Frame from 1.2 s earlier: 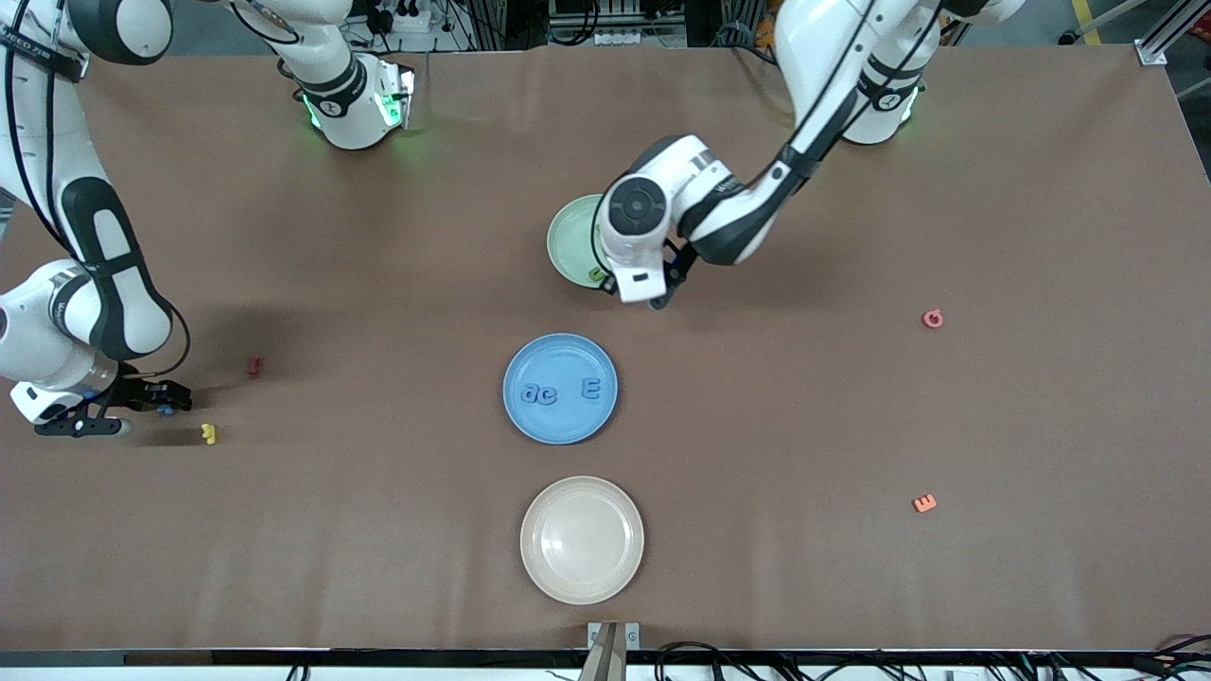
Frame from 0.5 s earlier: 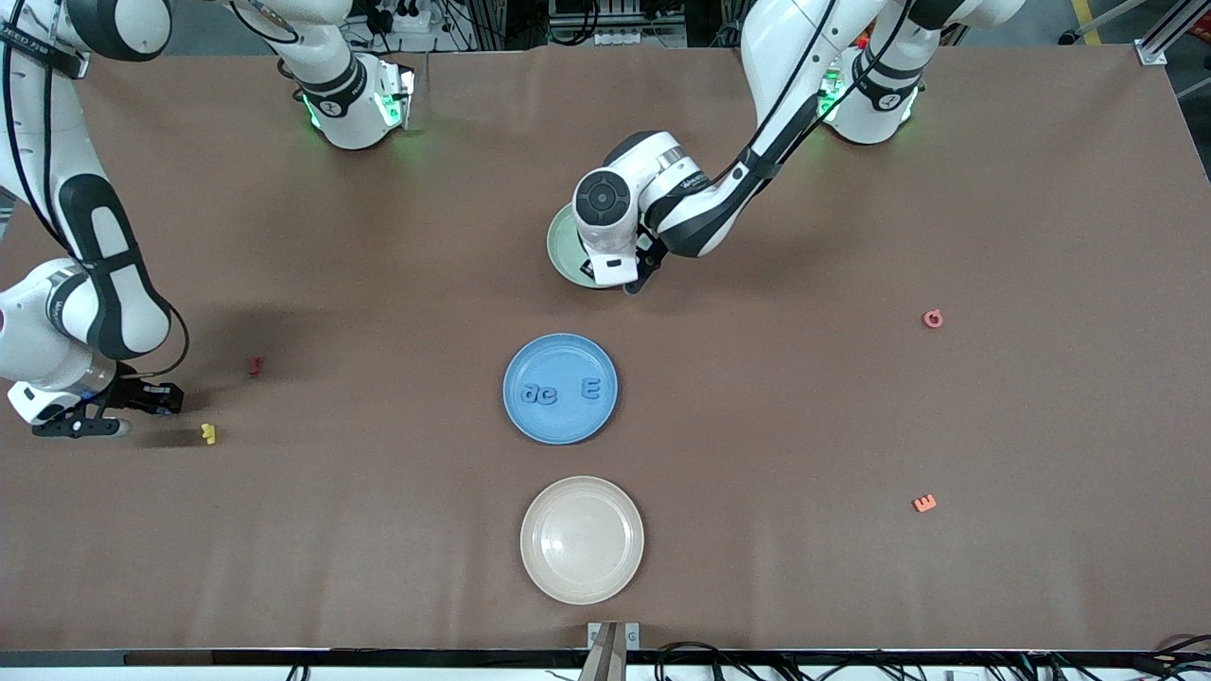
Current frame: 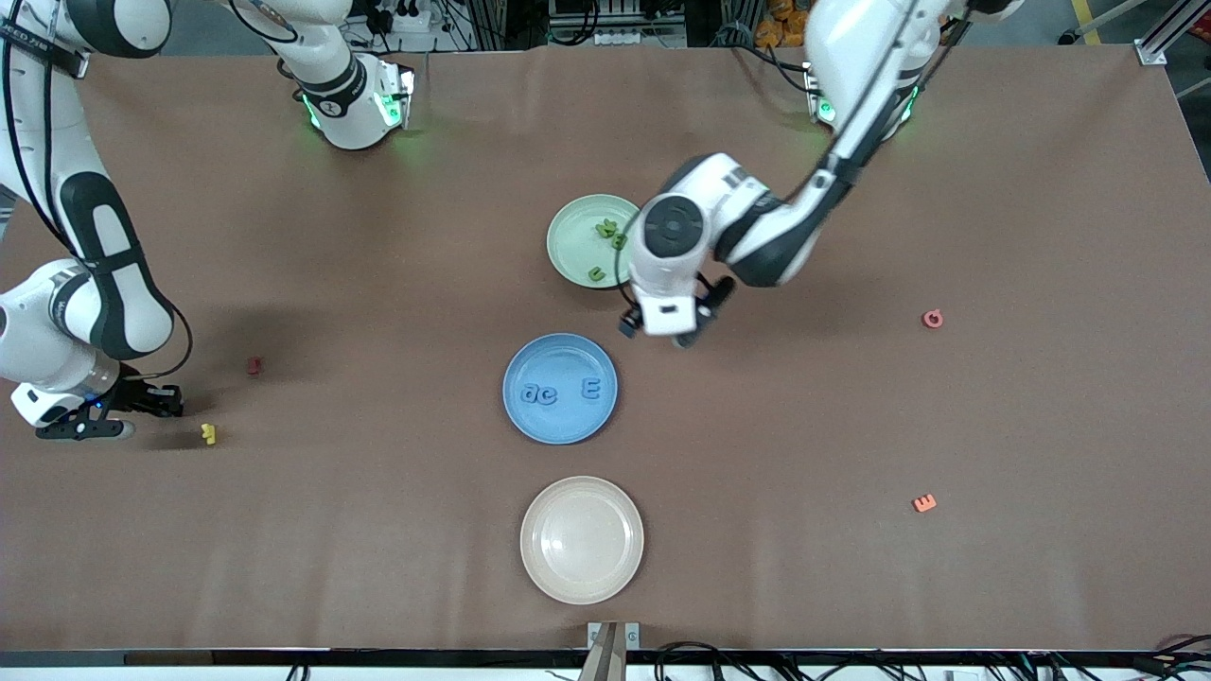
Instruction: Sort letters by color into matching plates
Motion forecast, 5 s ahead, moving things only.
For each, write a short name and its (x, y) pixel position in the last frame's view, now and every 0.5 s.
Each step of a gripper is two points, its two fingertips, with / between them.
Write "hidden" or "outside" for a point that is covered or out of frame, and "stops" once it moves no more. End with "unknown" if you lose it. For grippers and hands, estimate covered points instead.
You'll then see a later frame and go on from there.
robot's left gripper: (633, 322)/(663, 282) (728, 383)/(758, 340) (794, 377)/(835, 341) (854, 355)/(905, 329) (883, 302)/(939, 285) (919, 279)/(979, 266) (1035, 259)/(1105, 248) (1059, 223)/(1142, 220) (1052, 223)/(1136, 222) (1045, 225)/(1129, 224) (1024, 222)/(1109, 224)
robot's right gripper: (161, 411)/(177, 410) (159, 420)/(174, 419) (220, 436)/(236, 437) (318, 440)/(333, 441) (420, 425)/(436, 427) (504, 406)/(520, 407) (531, 395)/(547, 395) (525, 393)/(568, 391) (446, 431)/(498, 430) (285, 451)/(340, 447) (157, 430)/(222, 427)

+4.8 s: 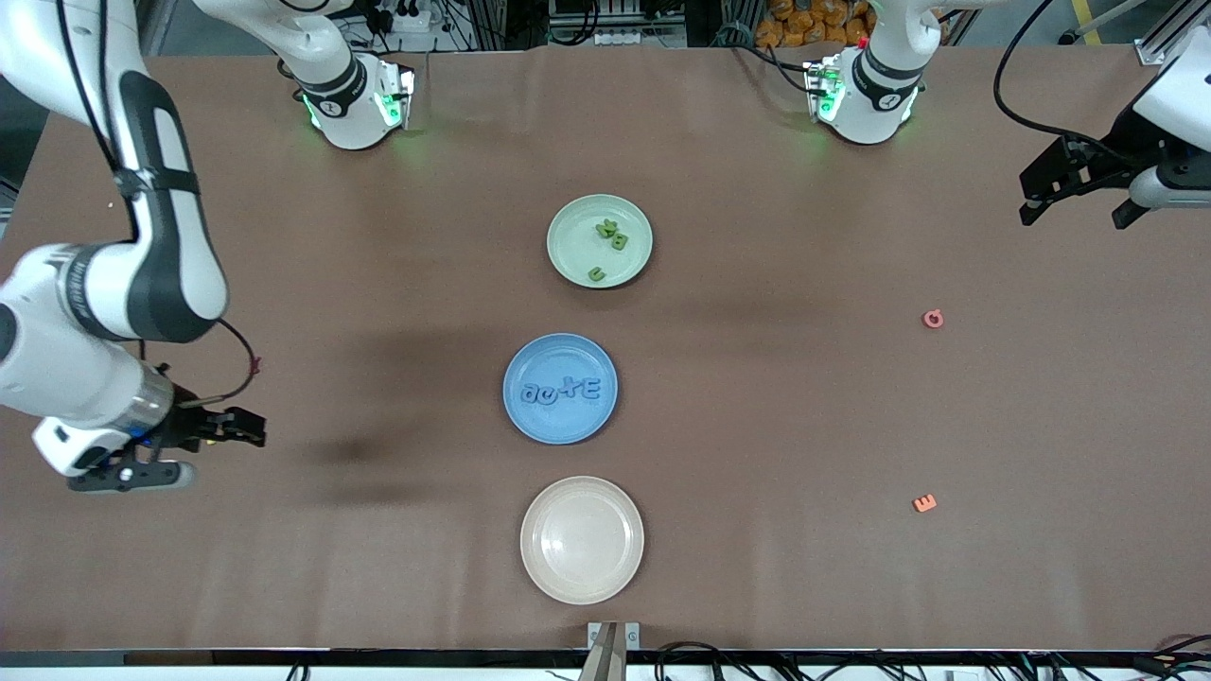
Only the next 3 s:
robot's right gripper: (201, 445)/(261, 440) (81, 389)/(157, 386) outside/(81, 292) outside/(65, 253) (20, 269)/(105, 274) stops

